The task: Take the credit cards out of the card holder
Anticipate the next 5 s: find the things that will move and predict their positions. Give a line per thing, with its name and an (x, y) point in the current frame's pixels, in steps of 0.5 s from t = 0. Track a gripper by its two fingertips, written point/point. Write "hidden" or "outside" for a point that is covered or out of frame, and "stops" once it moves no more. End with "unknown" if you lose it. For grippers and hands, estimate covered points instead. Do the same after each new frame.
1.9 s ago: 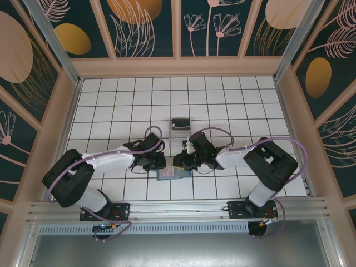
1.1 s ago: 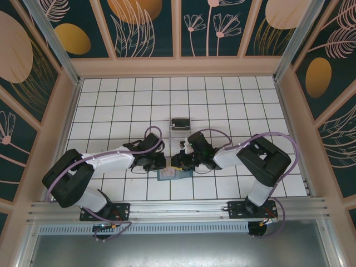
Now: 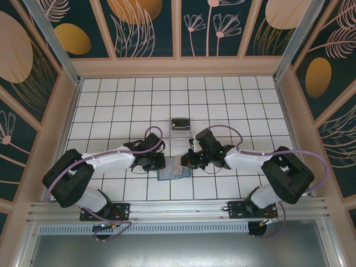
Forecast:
pale pink credit card: (176, 165) (180, 145) (179, 130) (180, 133) (180, 135) (180, 136) (180, 137) hidden hidden (180, 137) (180, 137)
robot's left gripper: (161, 165)/(162, 166) (160, 165)/(162, 166) (160, 165)/(162, 166) (161, 165)/(162, 166) (160, 165)/(162, 166) (160, 165)/(162, 166) (156, 161)/(157, 162) (151, 169)/(152, 169) stops
robot's right gripper: (179, 164)/(179, 164) (178, 137)/(179, 137) (181, 131)/(181, 131) (181, 134)/(181, 134) (178, 137)/(178, 132) (177, 121)/(179, 113) (168, 131)/(173, 128) (161, 156)/(169, 153) (161, 166)/(169, 163) (165, 166)/(167, 166) (161, 168)/(169, 165)

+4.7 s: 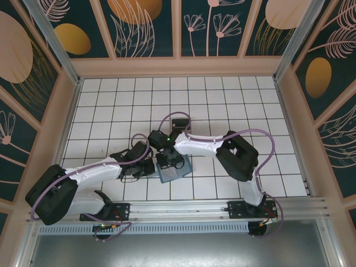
robot's left gripper: (150, 169)/(152, 170) (150, 169)/(152, 170) (150, 169)/(152, 170) (157, 161)/(159, 162) (163, 166)/(165, 167) (174, 163)/(175, 164) (183, 163)/(185, 164) (169, 167)/(170, 167) (162, 175)/(163, 175) (164, 173)/(166, 173) (165, 173)/(166, 173)
robot's right gripper: (165, 166)/(166, 166) (161, 168)/(169, 165) (166, 166)/(166, 166) (171, 164)/(171, 164) (171, 166)/(172, 166) (180, 152)/(185, 153) (192, 145)/(197, 146) (171, 157)/(174, 157) (169, 168)/(172, 168) (172, 167)/(176, 166) (175, 168)/(178, 167)

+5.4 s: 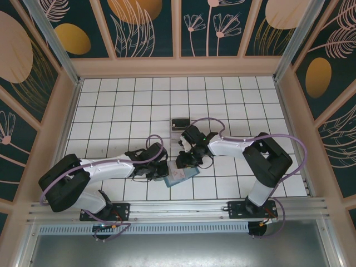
robot's right gripper: (177, 168)/(181, 167) (178, 170)/(181, 170) (179, 171)/(180, 172) (180, 170)/(180, 170) (182, 170)/(182, 170) (182, 170)/(182, 170) (182, 170)/(182, 170) (184, 170)/(184, 170) (181, 170)/(181, 170) stops

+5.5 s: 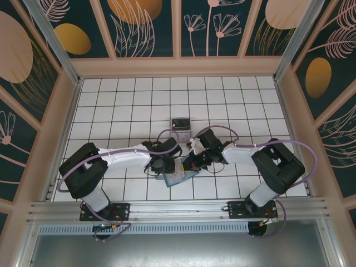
pale pink credit card: (176, 170) (180, 156) (184, 142) (186, 131) (180, 131) (180, 135) (180, 138) (180, 139) hidden (180, 139) (180, 139)
robot's left gripper: (164, 169)/(169, 171) (164, 169)/(169, 171) (164, 167)/(170, 170) (159, 166)/(165, 168) (162, 164)/(167, 165) (161, 164)/(166, 165) (161, 164)/(166, 165) (158, 162)/(162, 162) (148, 165)/(152, 165) stops
robot's right gripper: (181, 170)/(181, 170) (184, 168)/(184, 168) (191, 154)/(191, 154) (190, 130)/(190, 130) (184, 131)/(184, 131) (184, 134)/(184, 134) (184, 131)/(184, 124) (174, 126)/(177, 121) (165, 156)/(171, 153) (165, 176)/(173, 169) (167, 174)/(172, 171)

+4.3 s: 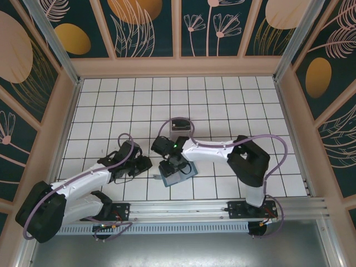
robot's left gripper: (145, 165)/(150, 165) (145, 165)/(150, 165) (147, 162)/(151, 162) (162, 164)/(165, 164) (168, 164)/(171, 164) (188, 162)/(191, 163) (183, 159)/(186, 160) (164, 163)/(167, 164) (164, 166)/(167, 167) stops
robot's right gripper: (165, 173)/(173, 168) (164, 176)/(174, 169) (168, 172)/(171, 170) (170, 165)/(172, 165) (173, 163)/(177, 163) (189, 147)/(194, 148) (187, 150)/(190, 151) (175, 162)/(178, 162) (176, 165)/(179, 166) (176, 167)/(179, 167) (176, 168)/(177, 169)

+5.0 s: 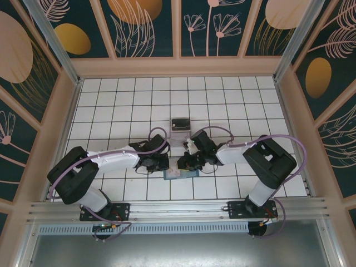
pale pink credit card: (174, 167) (174, 167) (175, 167) (175, 167) (175, 167) (176, 168) (176, 168) (177, 167) (181, 167) (187, 157) (189, 140)
robot's right gripper: (176, 168)/(177, 169) (177, 169)/(178, 169) (179, 168)/(179, 168) (179, 169)/(179, 169) (179, 169)/(179, 169) (180, 170)/(180, 170) (180, 169)/(180, 169) (180, 169)/(181, 169) (183, 168)/(183, 168) (193, 163)/(193, 163) (192, 134)/(192, 134)

